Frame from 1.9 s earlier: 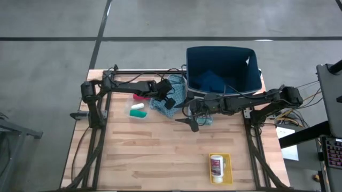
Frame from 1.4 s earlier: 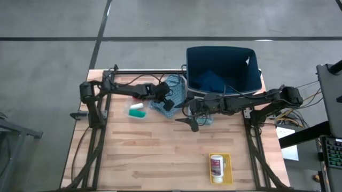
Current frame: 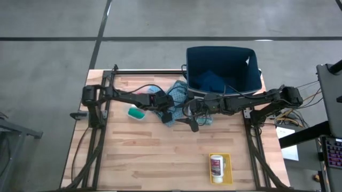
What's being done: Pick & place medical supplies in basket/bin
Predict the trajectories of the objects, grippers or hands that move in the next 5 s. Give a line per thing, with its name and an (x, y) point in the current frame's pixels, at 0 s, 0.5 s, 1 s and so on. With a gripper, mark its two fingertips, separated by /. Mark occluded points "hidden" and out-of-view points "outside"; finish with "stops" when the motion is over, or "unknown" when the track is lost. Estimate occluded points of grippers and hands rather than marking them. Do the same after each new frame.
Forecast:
light blue patterned gown: (169, 102) (169, 102) (169, 102) (169, 101) (170, 101) (171, 96) (171, 87) (172, 78) (173, 70) (175, 60) (178, 55)
clear plastic tub of bandage rolls: (139, 105) (139, 105) (139, 105) (139, 105) (140, 106) (142, 106) (145, 106) stops
robot's left gripper: (167, 102)/(171, 113) (167, 103)/(170, 113) (167, 105)/(169, 112) (167, 106)/(169, 110) (167, 104)/(169, 108) (168, 98)/(169, 102) (163, 88)/(166, 92) (160, 82)/(163, 86) (163, 74)/(166, 78) (166, 66)/(168, 70) (167, 61)/(169, 65)

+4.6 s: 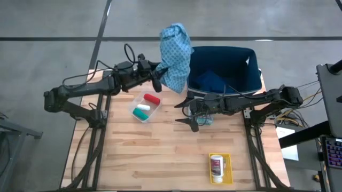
light blue patterned gown: (175, 58) (178, 54) (183, 52) (193, 54) (202, 57) (204, 60) (204, 64) (203, 67) (204, 69) (204, 75) (204, 83)
robot's left gripper: (166, 64)/(168, 68) (168, 60)/(170, 64) (171, 57)/(174, 61) (179, 59)/(181, 64) (191, 58)/(192, 63) (193, 63)/(194, 68) (193, 65)/(193, 70) (193, 68)/(193, 73) (193, 69)/(193, 74) (193, 67)/(194, 76) (193, 66)/(194, 77)

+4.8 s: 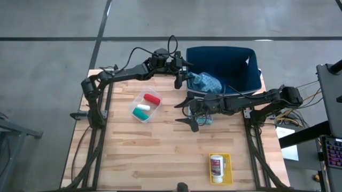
robot's left gripper: (193, 66)/(194, 77) (193, 66)/(194, 77) (193, 66)/(194, 77) (193, 65)/(193, 76) (186, 63)/(186, 75) (175, 69)/(175, 77) (160, 81)/(160, 84) (145, 90)/(145, 90) (137, 99)/(137, 99) (132, 105)/(132, 105) (132, 101)/(132, 101)

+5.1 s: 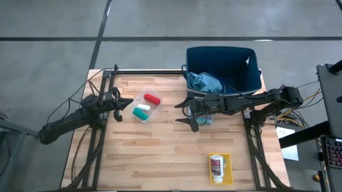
robot's right gripper: (175, 120)/(175, 108) (175, 120)/(175, 108) (175, 120)/(175, 108) (175, 120)/(175, 108) (175, 120)/(175, 108) (175, 120)/(175, 108) (175, 120)/(175, 108) (175, 120)/(175, 108) (177, 123)/(175, 112) (186, 119)/(184, 112) (197, 116)/(197, 116)

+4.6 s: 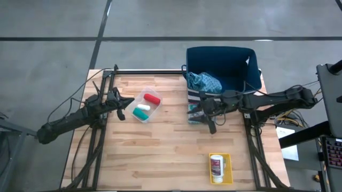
robot's right gripper: (188, 119)/(187, 114) (199, 116)/(199, 116) (211, 117)/(211, 117) (220, 119)/(220, 119) (224, 120)/(224, 120) (221, 123)/(221, 123) stops

